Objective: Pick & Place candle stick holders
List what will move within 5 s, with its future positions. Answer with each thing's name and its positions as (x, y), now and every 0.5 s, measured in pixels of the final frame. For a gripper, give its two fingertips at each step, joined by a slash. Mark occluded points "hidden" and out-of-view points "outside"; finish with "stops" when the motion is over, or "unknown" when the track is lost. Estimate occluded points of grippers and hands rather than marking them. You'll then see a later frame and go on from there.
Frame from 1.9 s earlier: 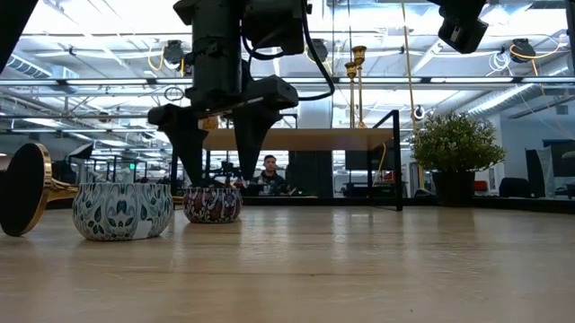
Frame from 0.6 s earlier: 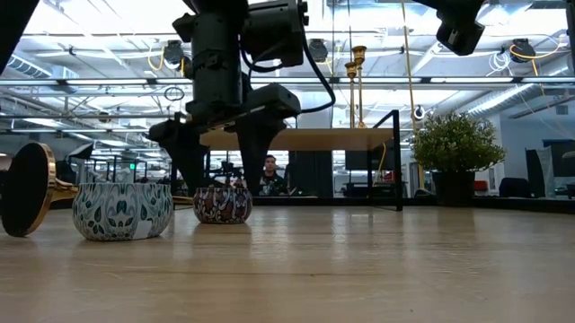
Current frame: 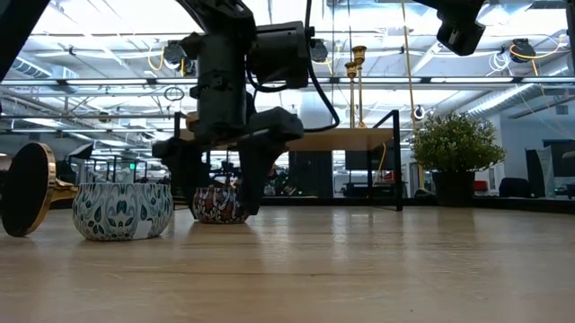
dark red patterned candle holder: (221, 205) (223, 205) (227, 196) (234, 182) (240, 138) (247, 93) (233, 100) (230, 108) (232, 118) (231, 120) (229, 122)
robot's left gripper: (198, 220)/(249, 215) (196, 220)/(247, 213) (199, 219)/(243, 214) (213, 195)/(255, 187) (239, 131)/(275, 117) (230, 106)/(257, 96) (223, 109)/(246, 100) (214, 114)/(237, 106) (220, 127)/(243, 120) (220, 130)/(241, 124) (216, 131)/(238, 125)
robot's right gripper: outside outside outside outside outside outside outside/(403, 2) outside/(397, 7) stops

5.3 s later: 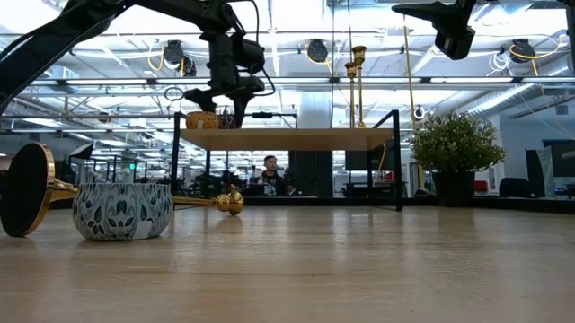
robot's left gripper: (215, 131)/(238, 127) (205, 141)/(231, 139) (208, 138)/(233, 135) (207, 137)/(238, 133) (203, 121)/(233, 115) (237, 109)/(245, 105) (253, 113)/(253, 113) (260, 116)/(260, 116) (253, 123)/(253, 123) (241, 125)/(241, 125) (240, 126)/(240, 126)
robot's right gripper: outside/(397, 8) outside/(397, 8) outside/(397, 8) outside/(397, 8) outside/(397, 8) outside/(395, 11) outside/(394, 12) outside/(390, 20) stops

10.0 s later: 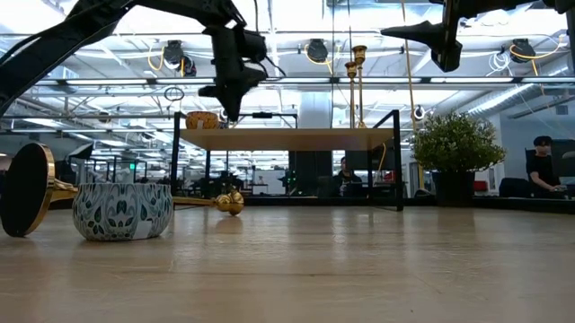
robot's left gripper: (234, 122)/(234, 122) (241, 81)/(241, 81) outside (175, 50)/(175, 50) (253, 84)/(253, 84) (241, 92)/(241, 92) (254, 100)/(254, 100) (245, 110)/(245, 110) (253, 110)/(253, 110) (262, 18)/(262, 18) outside
robot's right gripper: outside/(385, 32) outside/(383, 32) outside/(388, 18) outside/(392, 12) outside/(401, 19) outside/(405, 21) outside/(407, 19) outside/(411, 23) stops

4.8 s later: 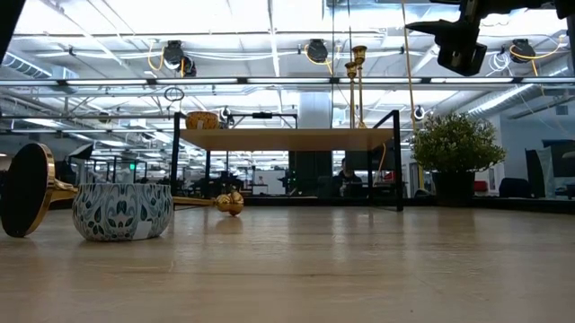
robot's left gripper: outside (225, 71)/(225, 71) (187, 91)/(187, 91) (180, 110)/(180, 110) (229, 109)/(229, 109) (236, 122)/(236, 122) (238, 121)/(238, 121) (235, 123)/(235, 123) (228, 133)/(228, 133) (226, 95)/(226, 95) (207, 58)/(207, 58)
robot's right gripper: outside/(412, 25) outside/(413, 26) outside/(399, 41) (384, 11)/(388, 53) (379, 20)/(386, 59) (379, 20)/(386, 59) (376, 24)/(384, 62) (375, 17)/(382, 56) (375, 16)/(382, 56) (375, 17)/(381, 56) (372, 22)/(379, 61)

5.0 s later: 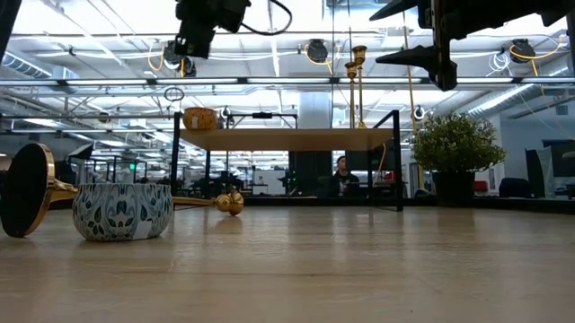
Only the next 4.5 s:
robot's left gripper: (207, 58)/(207, 58) (185, 96)/(185, 96) (185, 108)/(185, 108) (190, 111)/(190, 111) (189, 114)/(189, 114) (198, 106)/(198, 106) (266, 90)/(266, 90) outside (158, 15)/(158, 15) (175, 94)/(196, 81)
robot's right gripper: (372, 22)/(379, 61) (371, 24)/(379, 63) (371, 24)/(379, 63) (371, 26)/(379, 64) (371, 27)/(379, 64) (371, 27)/(379, 64) (370, 28)/(379, 65) (370, 28)/(379, 65) (373, 19)/(380, 60) outside

